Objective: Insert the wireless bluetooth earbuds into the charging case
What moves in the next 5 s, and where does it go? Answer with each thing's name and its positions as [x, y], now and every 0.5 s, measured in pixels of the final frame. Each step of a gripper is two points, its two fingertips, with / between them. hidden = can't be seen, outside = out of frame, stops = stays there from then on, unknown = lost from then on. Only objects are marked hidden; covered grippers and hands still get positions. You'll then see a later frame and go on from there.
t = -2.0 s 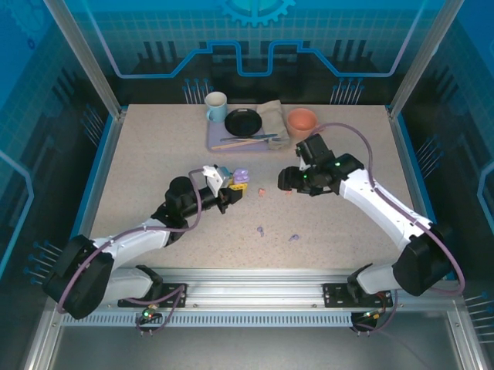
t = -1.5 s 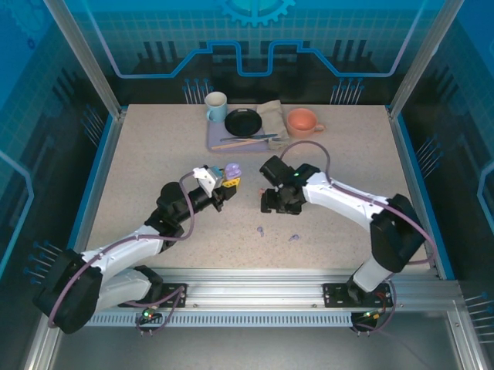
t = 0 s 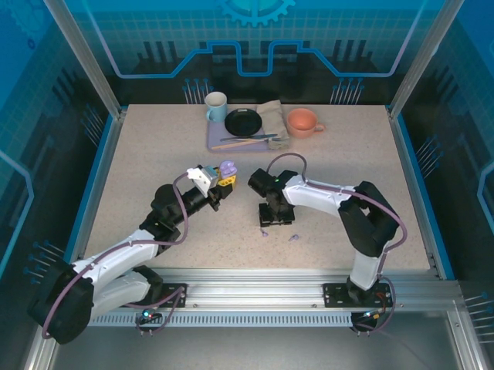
robot's right gripper: [267, 225]/[280, 224] [256, 229]/[271, 228] [249, 236]/[262, 236] [258, 229]/[270, 223] [259, 239]/[272, 230] [260, 233]/[272, 225] [257, 229]/[269, 222] [255, 233]/[266, 227] [257, 230]/[266, 225] stops

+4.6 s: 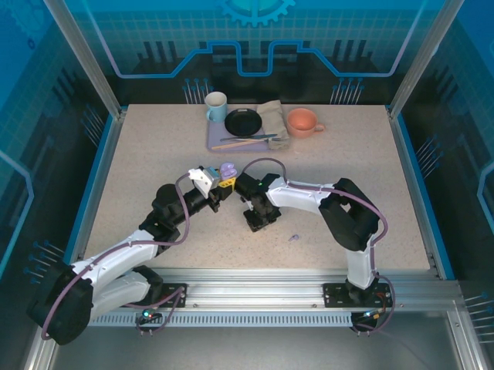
purple charging case: [228, 170] [228, 170] [228, 170] [228, 170] [228, 170] [229, 170] [232, 166] [235, 158] stops
robot's left gripper: [230, 173]/[234, 178] [230, 173]/[234, 178] [230, 173]/[234, 178] [230, 174]/[234, 178] [231, 174]/[235, 178] [231, 172]/[235, 176] [234, 169]/[238, 173] [238, 161]/[242, 165] [239, 161]/[243, 165] stops
robot's right gripper: [257, 227]/[264, 224] [258, 228]/[265, 225] [259, 227]/[264, 225] [260, 226]/[264, 224] [270, 221]/[274, 220] [281, 189]/[285, 188] [270, 149]/[275, 148] [242, 159]/[246, 157] [236, 150]/[241, 148] stops

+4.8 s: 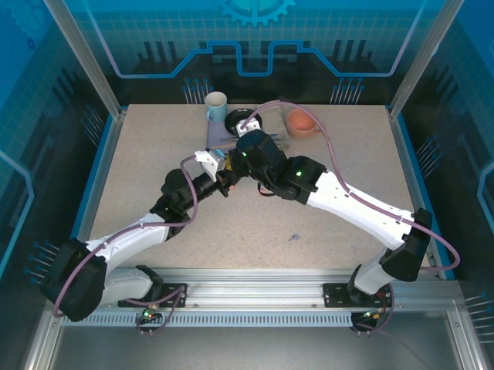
purple charging case: [235, 156] hidden hidden hidden hidden [235, 155] [235, 156] [236, 156] [237, 158] [239, 160] [240, 171]
robot's left gripper: [240, 158]/[244, 162] [240, 158]/[244, 162] [241, 159]/[245, 163] [242, 161]/[245, 165] [241, 160]/[245, 164] [241, 158]/[245, 162] [241, 158]/[245, 162] [240, 158]/[244, 162] [242, 161]/[245, 165] [242, 165]/[245, 169] [243, 196]/[247, 200]
robot's right gripper: [235, 152]/[240, 150] [234, 153]/[238, 152] [232, 156]/[236, 155] [235, 158]/[239, 157] [235, 159]/[248, 156] [235, 150]/[256, 147] [240, 147]/[260, 145] [246, 149]/[259, 150] [240, 156]/[252, 157] [252, 156]/[265, 158] [279, 180]/[291, 183]

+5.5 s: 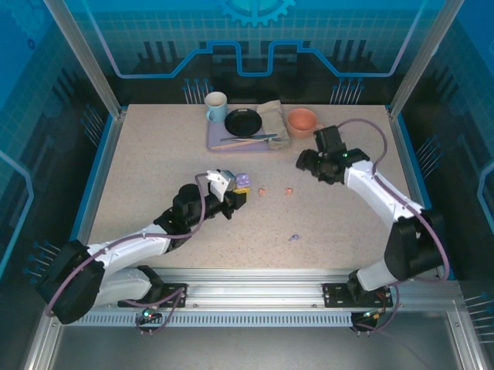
purple charging case: [242, 181] [252, 169] [261, 156] [261, 157] [262, 158] [262, 157] [262, 157] [259, 156] [250, 156] [241, 162] [237, 164]
purple earbud: hidden hidden hidden hidden hidden hidden hidden hidden hidden [332, 211] [324, 230]
robot's left gripper: [244, 185]/[248, 189] [255, 168]/[259, 172] [262, 161]/[266, 164] [263, 161]/[267, 165] [264, 162]/[268, 166] [265, 161]/[268, 165] [265, 161]/[268, 164] [263, 158]/[267, 162] [254, 159]/[258, 162] [242, 167]/[246, 170] [240, 169]/[244, 172]
robot's right gripper: [303, 164]/[321, 173] [339, 116]/[351, 128] [338, 125]/[344, 133] [334, 119]/[340, 128] [333, 121]/[339, 128] [333, 124]/[339, 129] [335, 127]/[337, 128] [330, 139]/[331, 140] [338, 158]/[339, 159] [293, 196]/[296, 196] [312, 202]/[327, 209]

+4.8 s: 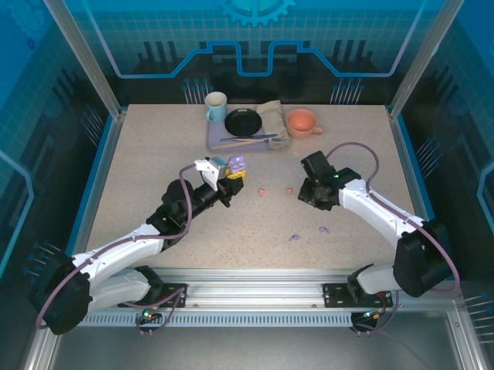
purple charging case: [237, 163] [238, 166] [239, 167] [240, 168] [242, 167] [242, 167] [243, 167] [244, 167] stops
robot's left gripper: [240, 167]/[244, 171] [241, 170]/[245, 174] [242, 171]/[246, 174] [243, 172]/[247, 176] [245, 172]/[249, 176] [245, 172]/[249, 175] stops
robot's right gripper: [305, 196]/[314, 200] [319, 220]/[336, 228] [313, 221]/[329, 229] [312, 223]/[327, 230] [314, 223]/[326, 228] [315, 227]/[325, 232] [316, 227]/[324, 231] [316, 227]/[322, 229] [315, 227]/[321, 230] [316, 227]/[320, 228] [310, 201]/[314, 203]

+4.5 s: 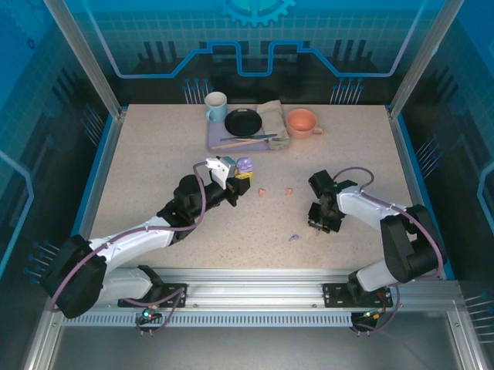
purple charging case: [245, 165] [247, 167] [255, 173] [264, 172] [266, 170] [265, 167] [265, 167] [264, 167] [264, 166] [263, 166] [252, 162]
purple earbud: [318, 230] hidden hidden hidden [263, 167] [262, 168] [262, 169] [262, 168] [262, 167] [262, 166] [249, 164]
robot's left gripper: [247, 170]/[251, 173] [249, 172]/[253, 175] [256, 178]/[260, 182] [267, 176]/[270, 181] [270, 173]/[273, 178] [270, 171]/[272, 176] [270, 171]/[273, 176] [270, 173]/[272, 177] [270, 171]/[272, 176] [269, 169]/[272, 174] [253, 166]/[257, 171]
robot's right gripper: [316, 227]/[320, 229] [311, 202]/[314, 204] [296, 158]/[299, 160] [272, 149]/[275, 149] [266, 158]/[268, 157] [267, 161]/[269, 160] [265, 162]/[267, 161] [266, 164]/[267, 163] [264, 167]/[271, 165] [267, 162]/[279, 160] [302, 208]/[315, 216]

